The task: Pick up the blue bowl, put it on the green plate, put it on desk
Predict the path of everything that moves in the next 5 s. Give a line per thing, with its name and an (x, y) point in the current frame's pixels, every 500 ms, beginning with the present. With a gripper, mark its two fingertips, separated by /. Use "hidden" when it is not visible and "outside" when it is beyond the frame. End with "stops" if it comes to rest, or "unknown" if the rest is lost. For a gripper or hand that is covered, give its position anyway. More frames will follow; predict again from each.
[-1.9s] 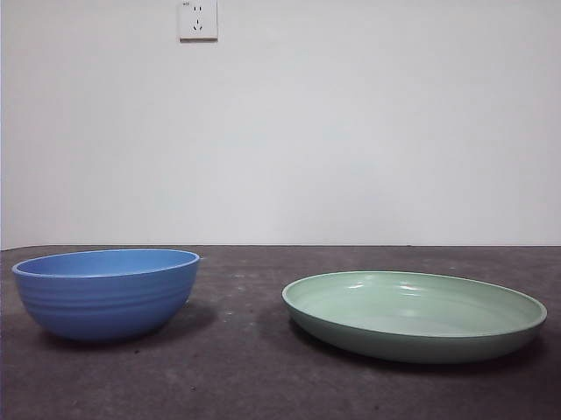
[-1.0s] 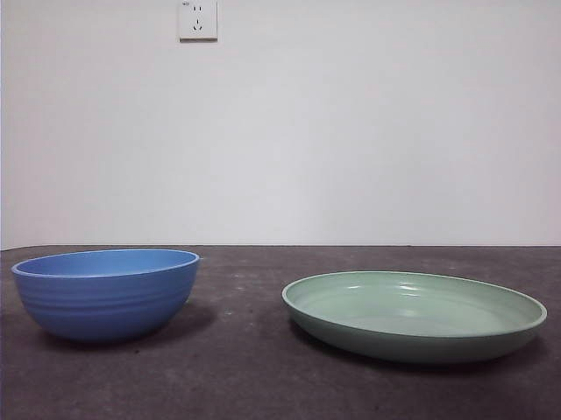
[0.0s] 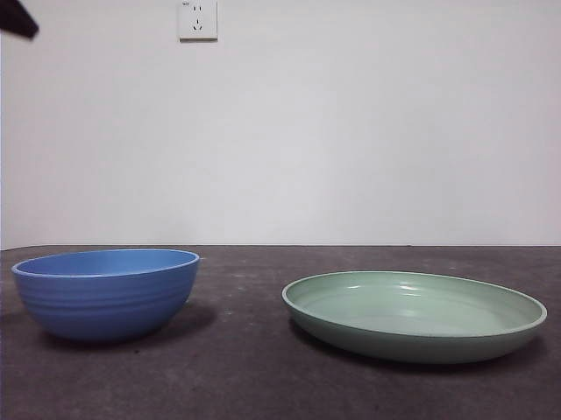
blue bowl: (106, 295) (106, 295) (106, 295) (106, 295) (106, 295) (107, 289) (153, 251) (329, 214) (397, 278) (401, 288) (403, 289)
left gripper: (38, 31)/(32, 39) (48, 64)/(33, 81) (75, 62)/(15, 128) (73, 86)/(0, 157) (93, 213)/(1, 262) (71, 281)/(22, 303) (98, 260)/(89, 264) (272, 220)/(265, 223) (337, 268)/(322, 273) (347, 238)/(304, 256) (279, 79)/(213, 122)
right gripper: outside outside (516, 25)/(559, 98) (507, 12)/(559, 108) stops

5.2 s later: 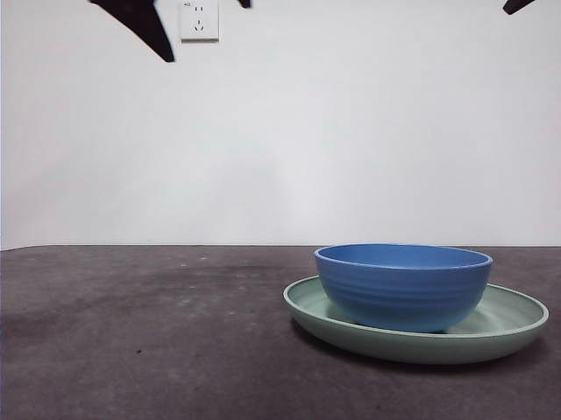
blue bowl: (403, 289) (403, 289) (403, 289) (401, 289) (378, 274) (316, 243) (254, 281) (248, 289) stops
green plate: (415, 317) (415, 317) (415, 317) (413, 317) (389, 303) (323, 271) (260, 311) (252, 318) stops
left gripper: (248, 8)/(172, 61) (14, 60)/(0, 127) outside outside outside outside outside outside outside outside outside
right gripper: (507, 12)/(559, 108) (516, 29)/(559, 118) (533, 190)/(559, 240) (496, 282)/(548, 309) (474, 301)/(486, 304) (410, 263)/(421, 265) (356, 300)/(368, 302) (347, 255)/(389, 273) (448, 99)/(530, 118) (512, 6)/(559, 52) outside

